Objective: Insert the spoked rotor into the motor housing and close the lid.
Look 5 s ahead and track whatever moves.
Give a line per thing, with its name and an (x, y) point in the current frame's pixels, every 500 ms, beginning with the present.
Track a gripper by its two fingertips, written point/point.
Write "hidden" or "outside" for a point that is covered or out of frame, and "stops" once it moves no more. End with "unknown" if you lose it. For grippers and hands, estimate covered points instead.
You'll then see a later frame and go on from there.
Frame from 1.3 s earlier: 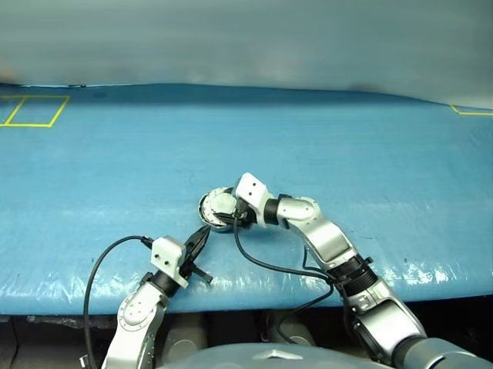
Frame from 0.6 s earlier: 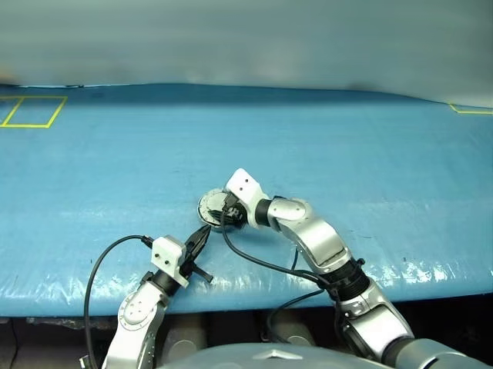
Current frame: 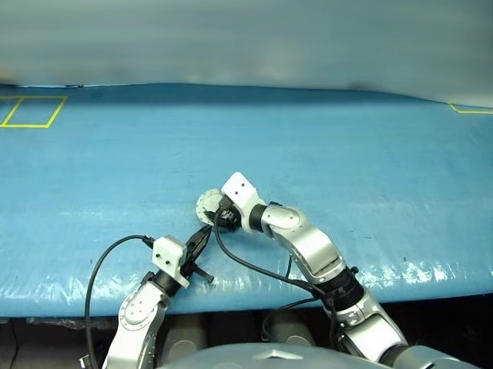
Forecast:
left gripper: (210, 224)/(212, 226) (197, 215)/(199, 217) (184, 206)/(185, 208) (178, 194)/(180, 196) (199, 196)/(200, 198) (204, 198)/(204, 201) (206, 198)/(206, 201) (207, 199)/(207, 202) (205, 199)/(205, 202) stops
right gripper: (203, 212)/(220, 193) (202, 213)/(219, 193) (201, 213)/(218, 194) (200, 214)/(216, 194) (201, 214)/(217, 194) (203, 214)/(220, 194) (230, 214)/(251, 200) (238, 214)/(240, 218) (232, 212)/(237, 219) (221, 218)/(228, 227) (219, 218)/(226, 228)

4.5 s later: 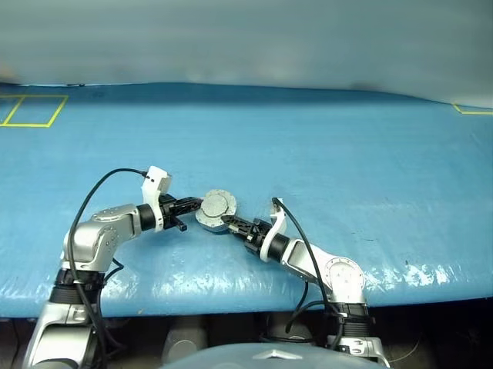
round silver lid: (216, 208) (213, 208) (216, 206) (213, 188) (204, 187) (201, 188) (197, 181) (178, 153) (180, 126) (178, 140) (163, 147)
round metal motor housing: (216, 211) (214, 211) (216, 210) (214, 191) (205, 190) (202, 191) (198, 184) (179, 157) (181, 131) (179, 144) (163, 151)
left gripper: (203, 199)/(203, 202) (201, 200)/(201, 203) (188, 178)/(187, 181) (186, 191)/(188, 210) (191, 183)/(196, 205) (193, 179)/(197, 202) (191, 175)/(192, 192) (176, 146)/(177, 162) (180, 120)/(180, 135) (178, 131)/(179, 149) (156, 158)/(146, 179)
right gripper: (221, 218)/(228, 227) (219, 218)/(226, 228) (220, 215)/(226, 227) (218, 199)/(223, 209) (209, 199)/(215, 209) (205, 201)/(213, 212) (208, 204)/(221, 210) (223, 210)/(249, 188) (236, 208)/(263, 193) (234, 212)/(262, 197) (228, 216)/(254, 201)

